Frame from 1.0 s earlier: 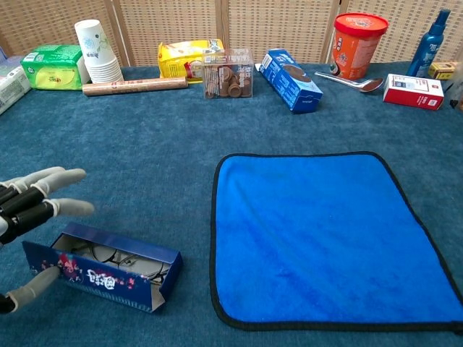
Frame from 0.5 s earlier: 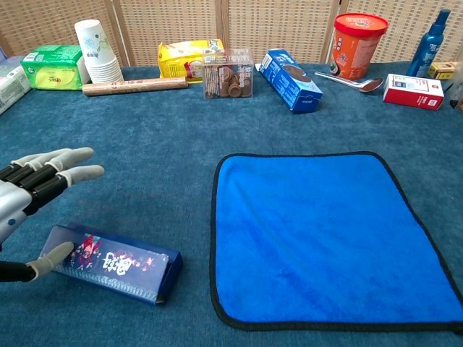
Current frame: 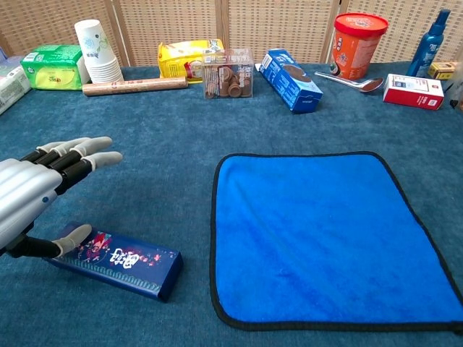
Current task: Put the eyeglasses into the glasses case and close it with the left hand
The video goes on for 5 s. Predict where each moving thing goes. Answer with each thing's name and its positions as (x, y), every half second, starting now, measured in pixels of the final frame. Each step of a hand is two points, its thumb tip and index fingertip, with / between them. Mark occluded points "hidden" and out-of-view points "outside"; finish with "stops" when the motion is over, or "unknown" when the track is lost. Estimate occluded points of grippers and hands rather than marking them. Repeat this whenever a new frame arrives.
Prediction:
dark blue patterned glasses case: (112, 260) (112, 260) (112, 260) (112, 260) (112, 260) (112, 260) (113, 259) (113, 246) (109, 208) (110, 201) (110, 201)
left robot hand: (89, 228)/(120, 157) (90, 220)/(118, 147) (68, 235)/(105, 153) (59, 269)/(112, 187) (74, 287)/(126, 216) (88, 287)/(127, 231) (93, 286)/(124, 233) (100, 270)/(119, 221) (100, 229)/(113, 187) (91, 215)/(116, 153) (64, 223)/(95, 150)

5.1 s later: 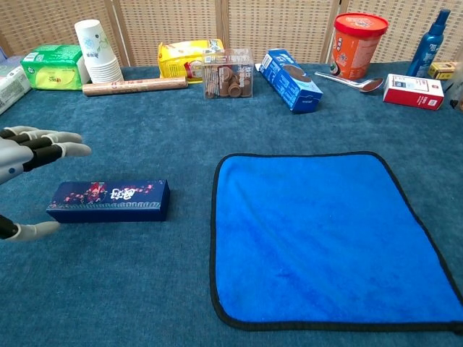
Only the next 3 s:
left robot hand: (58, 226)/(89, 151) (98, 219)/(120, 160) (121, 221)/(130, 178) (109, 213)/(134, 148) (56, 200)/(80, 124) outside outside

